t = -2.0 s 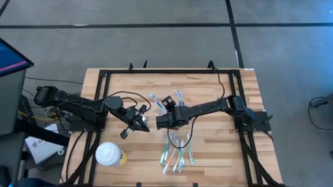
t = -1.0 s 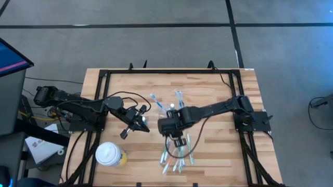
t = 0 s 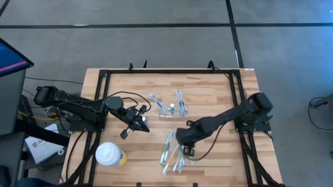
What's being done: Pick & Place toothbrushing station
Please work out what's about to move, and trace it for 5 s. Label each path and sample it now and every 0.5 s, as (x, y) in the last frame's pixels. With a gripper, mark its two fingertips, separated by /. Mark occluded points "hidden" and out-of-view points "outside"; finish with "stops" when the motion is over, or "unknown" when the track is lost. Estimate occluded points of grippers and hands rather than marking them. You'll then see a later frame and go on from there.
light green and white toothbrush: (190, 149) (190, 149) (190, 150) (189, 150) (189, 150) (189, 151) (188, 151) (192, 147) (195, 144) (195, 135) (194, 125)
robot's left gripper: (150, 132)/(149, 132) (150, 132)/(149, 132) (150, 132)/(149, 132) (150, 132)/(149, 132) (150, 132)/(149, 132) (150, 132)/(149, 132) (150, 132)/(149, 132) (150, 132)/(149, 132) (150, 132)/(149, 132) (153, 126)/(153, 126) (154, 123)/(154, 123)
robot's right gripper: (185, 143)/(185, 140) (188, 143)/(189, 141) (190, 148)/(191, 146) (190, 147)/(190, 147) (191, 146)/(191, 146) (191, 148)/(192, 145) (189, 148)/(192, 142) (190, 145)/(192, 143) (191, 142)/(191, 142) (194, 131)/(194, 131) (191, 121)/(191, 121)

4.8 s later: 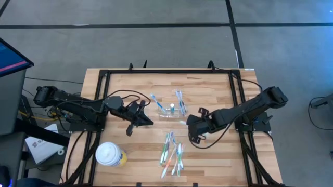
light green and white toothbrush: (194, 129) (193, 119) (187, 116) (184, 115) (181, 115) (178, 115) (178, 114) (177, 112) (178, 110) (179, 108) (178, 105)
robot's left gripper: (154, 124)/(153, 124) (156, 112)/(155, 113) (167, 112)/(167, 114) (173, 113)/(173, 116) (173, 115)/(173, 118) (172, 117)/(172, 120) (171, 119)/(171, 122) (171, 120)/(171, 122) (171, 119)/(171, 119) (172, 116)/(172, 116) (171, 109)/(171, 109)
robot's right gripper: (191, 125)/(191, 125) (189, 118)/(189, 118) (187, 114)/(187, 114) (185, 115)/(185, 115) (181, 117)/(181, 117) (176, 116)/(176, 116) (173, 115)/(173, 115) (173, 114)/(173, 114) (173, 115)/(173, 115) (176, 122)/(175, 119) (178, 127)/(178, 124)

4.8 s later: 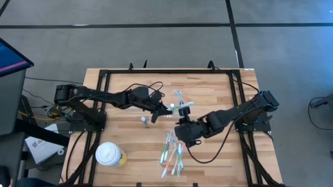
light green and white toothbrush: (180, 106) (175, 102) (171, 98) (168, 99) (167, 103) (167, 103) (167, 103) (167, 104) (169, 105) (172, 106) (176, 105)
robot's left gripper: (172, 113)/(172, 113) (171, 104)/(171, 105) (169, 102)/(169, 102) (165, 108)/(165, 109) (165, 109)/(165, 110) (165, 109)/(164, 109) (164, 109)/(164, 109) (165, 109)/(164, 110) (165, 108)/(164, 111) (163, 109)/(162, 113) (160, 110)/(160, 114)
robot's right gripper: (177, 126)/(176, 123) (180, 126)/(179, 125) (182, 122)/(182, 121) (177, 116)/(177, 115) (176, 111)/(176, 108) (174, 107)/(174, 101) (166, 105)/(166, 98) (166, 103)/(166, 102) (165, 103)/(165, 103) (171, 104)/(171, 104) (174, 105)/(174, 104)

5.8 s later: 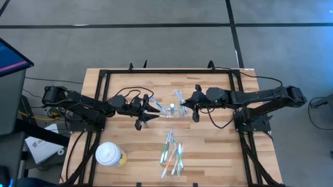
robot's right gripper: (181, 104)/(181, 103) (182, 102)/(182, 102) (183, 103)/(183, 103) (184, 103)/(184, 103) (186, 104)/(186, 103) (187, 105)/(187, 104) (186, 105)/(186, 105) (185, 104)/(185, 103) (185, 103)/(187, 99) (189, 101)/(191, 97) (193, 106)/(194, 102)

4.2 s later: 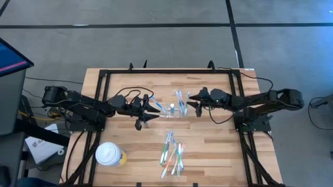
robot's left gripper: (160, 112)/(159, 116) (160, 114)/(160, 118) (159, 122)/(159, 125) (156, 128)/(156, 131) (161, 137)/(162, 140) (163, 142)/(164, 144) (164, 138)/(165, 141) (164, 137)/(165, 140) (164, 137)/(166, 139) (165, 136)/(167, 138) (166, 136)/(166, 136)
robot's right gripper: (187, 102)/(188, 98) (191, 102)/(193, 98) (193, 107)/(194, 103) stops

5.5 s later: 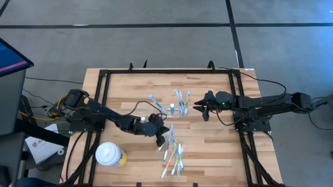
green and white toothbrush: (165, 139) (160, 123) (161, 112) (161, 103) (162, 99) (164, 101) (165, 104) stops
robot's left gripper: (169, 130)/(169, 130) (162, 115)/(162, 115) (160, 104)/(160, 104) (160, 94)/(160, 94) (162, 91)/(162, 91) (164, 95)/(164, 95) (165, 99)/(165, 99) (164, 101)/(164, 101) (164, 102)/(164, 102) (163, 103)/(165, 106) (166, 115)/(167, 118)

